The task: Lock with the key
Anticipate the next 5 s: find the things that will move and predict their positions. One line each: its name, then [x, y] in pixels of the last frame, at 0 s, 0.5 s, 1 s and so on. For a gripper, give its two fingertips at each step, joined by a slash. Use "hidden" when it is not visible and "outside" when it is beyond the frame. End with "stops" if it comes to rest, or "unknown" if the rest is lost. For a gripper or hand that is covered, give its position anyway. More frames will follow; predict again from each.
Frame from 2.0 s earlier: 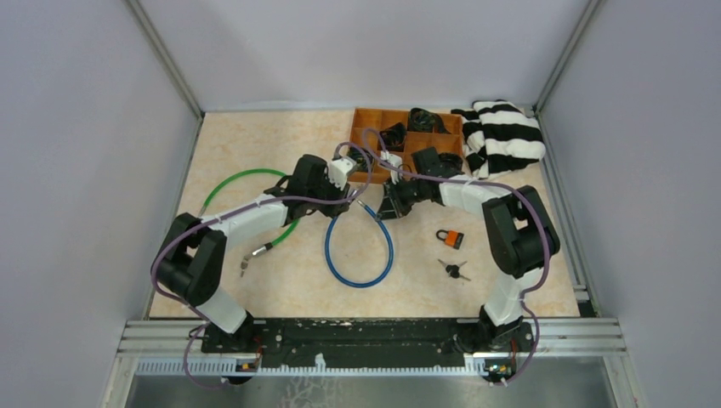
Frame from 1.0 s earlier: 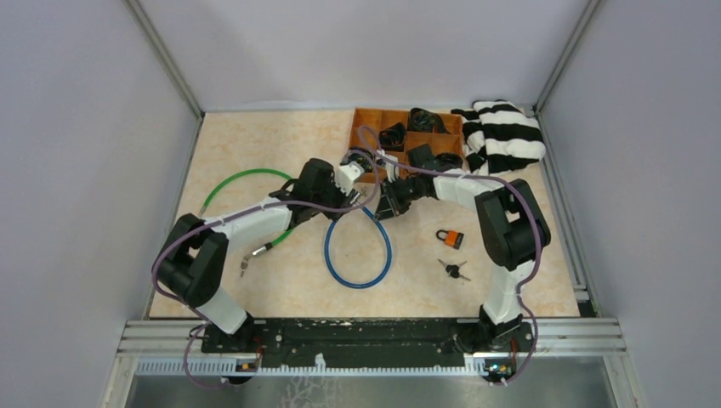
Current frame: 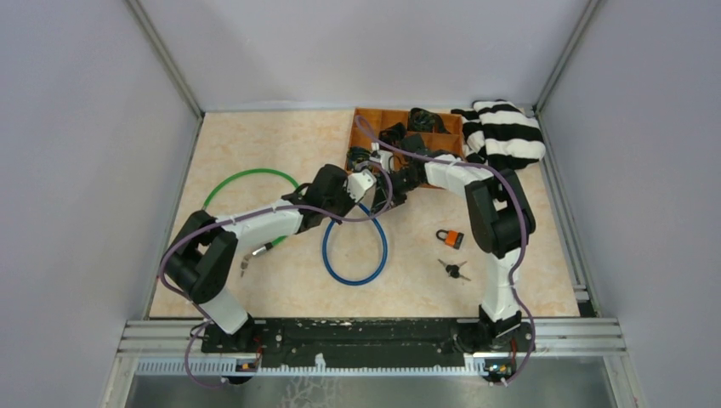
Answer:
blue cable lock: [355, 242] [356, 246] [356, 247] [355, 243] [360, 233] [365, 220] stops
silver keys of blue lock: [371, 201] [371, 211] [372, 218] [373, 220] [378, 211] [381, 203] [381, 202] [381, 203] [381, 204] [381, 207] [383, 215]
robot's left gripper: [347, 205]/[351, 209] [348, 207]/[352, 211] [348, 209]/[352, 212] [346, 208]/[350, 212] [347, 200]/[353, 206] [347, 200]/[354, 212] [355, 195]/[357, 200] [355, 193]/[358, 201] [356, 195]/[357, 198] [354, 195]/[355, 200] [360, 205]/[361, 211]
robot's right gripper: [370, 215]/[371, 215] [366, 215]/[369, 214] [368, 228]/[373, 226] [369, 226]/[370, 226] [373, 210]/[374, 209] [378, 201]/[378, 200] [379, 198]/[379, 197] [379, 200]/[379, 199] [377, 203]/[378, 201] [375, 200]/[375, 198] [379, 215]/[379, 213]

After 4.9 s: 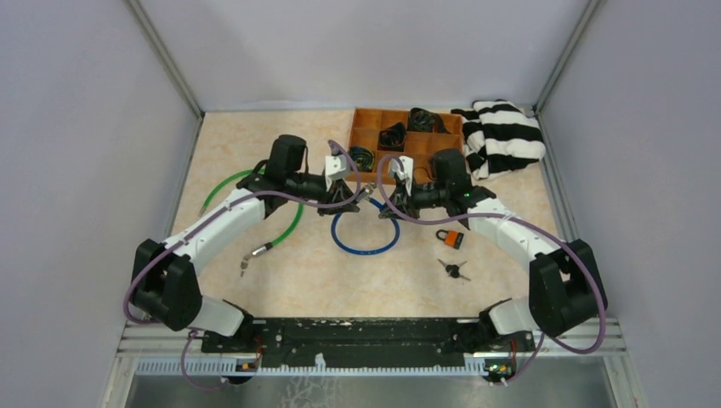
silver keys of blue lock: [383, 213] [384, 222] [383, 210] [381, 198] [380, 195] [379, 196] stops
robot's right gripper: [378, 212]/[378, 211] [379, 222]/[380, 212] [382, 205]/[385, 189] [375, 197]/[379, 187] [371, 195]/[373, 191] stops

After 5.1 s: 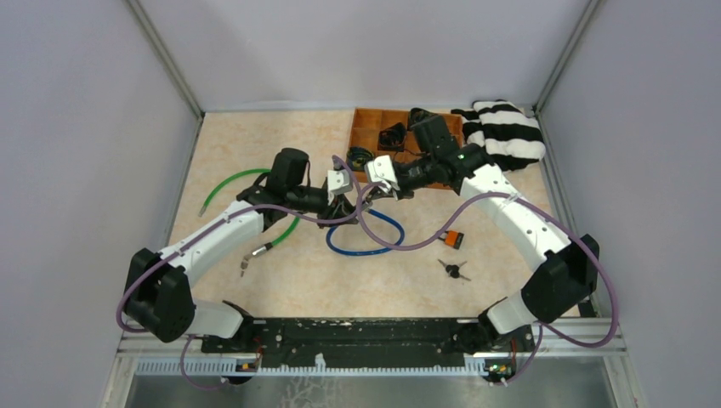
blue cable lock: [365, 228] [365, 228] [365, 228] [365, 228] [365, 228] [364, 227] [361, 224] [334, 200] [325, 179] [338, 186] [358, 198]
silver keys of blue lock: [374, 197] [374, 197] [374, 197] [374, 196] [375, 195] [384, 191] [403, 191] [410, 234] [399, 263] [405, 271] [406, 271]
robot's left gripper: [358, 215]/[359, 221] [358, 215]/[359, 221] [358, 214]/[359, 220] [358, 213]/[359, 219] [358, 212]/[359, 218] [358, 216]/[359, 222] [354, 211]/[355, 217] [327, 182]/[330, 187] [316, 159]/[320, 163] [327, 162]/[329, 165] [346, 172]/[348, 173]
robot's right gripper: [370, 196]/[370, 195] [370, 196]/[370, 195] [371, 195]/[371, 194] [372, 194]/[372, 193] [374, 191]/[373, 190] [390, 166]/[390, 165] [399, 169]/[399, 168] [409, 232]/[409, 232] [396, 265]/[396, 264] [408, 270]/[408, 260] [421, 242]/[427, 229]

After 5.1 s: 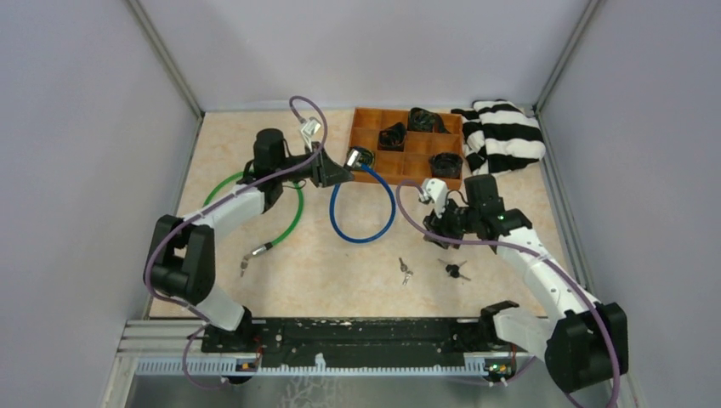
blue cable lock: [363, 201] [386, 205] [384, 210] [382, 215] [383, 224] stops
green cable lock: [254, 208] [254, 208] [254, 208] [254, 208] [254, 208] [254, 208] [254, 208] [254, 208] [254, 208] [262, 211] [281, 225]
robot's left gripper: [352, 175]/[354, 176] [377, 178]/[379, 179] [370, 184]/[372, 184] [361, 189]/[368, 191] [352, 203]/[360, 205] [323, 179]/[343, 189] [278, 190]/[301, 207] [265, 237]/[278, 255] [269, 243]/[275, 254] [276, 249]/[277, 253] [271, 268]/[271, 271]
robot's right gripper: [425, 237]/[432, 224] [429, 234]/[447, 211] [429, 232]/[448, 209] [430, 233]/[448, 210] [430, 233]/[449, 210] [432, 229]/[454, 206] [428, 222]/[450, 197] [425, 225]/[444, 200] [424, 226]/[443, 201] [423, 229]/[442, 204] [421, 234]/[437, 210]

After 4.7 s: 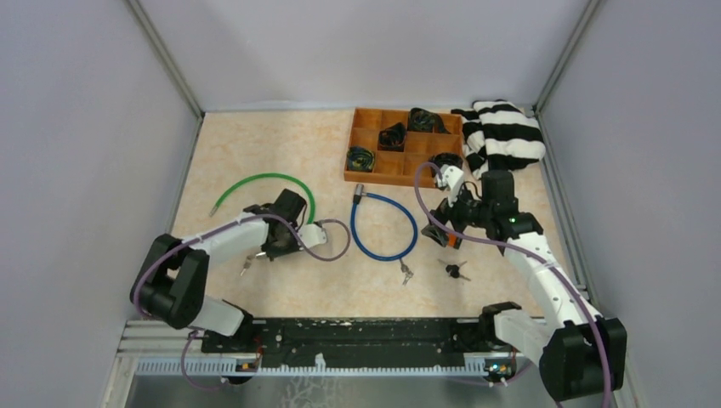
green cable lock: [266, 212] [288, 232] [299, 239] [310, 246] [312, 247] [313, 246] [333, 216] [354, 191] [359, 195] [358, 200] [356, 205]
robot's left gripper: [276, 252]/[277, 255] [268, 274]/[267, 278] [272, 283]/[270, 286] [283, 284]/[278, 292] [286, 274]/[274, 300] [282, 274]/[275, 302] [289, 259]/[288, 291] [298, 220]/[309, 246] [301, 222]/[319, 231] [305, 223]/[317, 228] [314, 216]/[321, 220]
robot's right gripper: [423, 230]/[441, 205] [414, 237]/[428, 213] [375, 223]/[384, 203] [331, 215]/[342, 197] [316, 214]/[326, 198] [317, 207]/[317, 206] [333, 166]/[334, 165] [400, 159]/[401, 159] [397, 163]/[398, 163] [392, 170]/[392, 169] [386, 179]/[387, 179]

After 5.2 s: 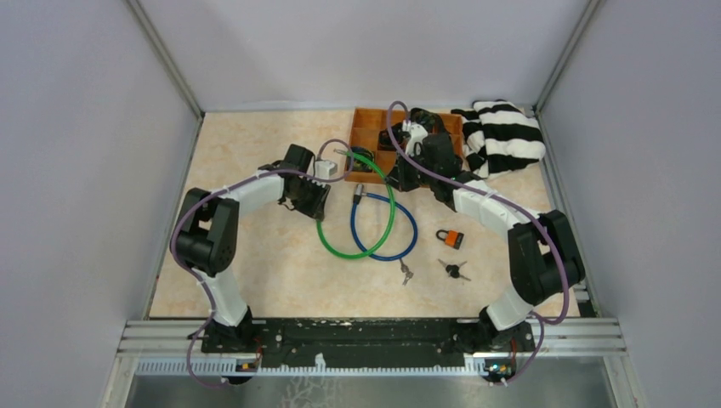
green cable lock: [356, 206] [358, 207] [358, 208] [356, 218] [354, 221] [352, 224] [350, 226] [350, 227] [351, 230] [349, 223] [345, 224]
robot's left gripper: [316, 215]/[322, 219] [320, 212]/[326, 215] [322, 209]/[327, 212] [319, 209]/[323, 211] [319, 212]/[322, 214] [320, 214]/[323, 216] [320, 214]/[323, 216] [320, 215]/[323, 216] [320, 214]/[323, 216] [315, 202]/[318, 204] [314, 192]/[317, 194]
robot's right gripper: [385, 180]/[386, 179] [387, 180]/[388, 180] [389, 184]/[390, 184] [390, 200]/[390, 199] [387, 212]/[388, 211] [379, 211]/[381, 210] [376, 212]/[381, 210] [373, 207]/[378, 205] [373, 206]/[375, 205] [365, 194]/[366, 193] [362, 199]/[363, 198]

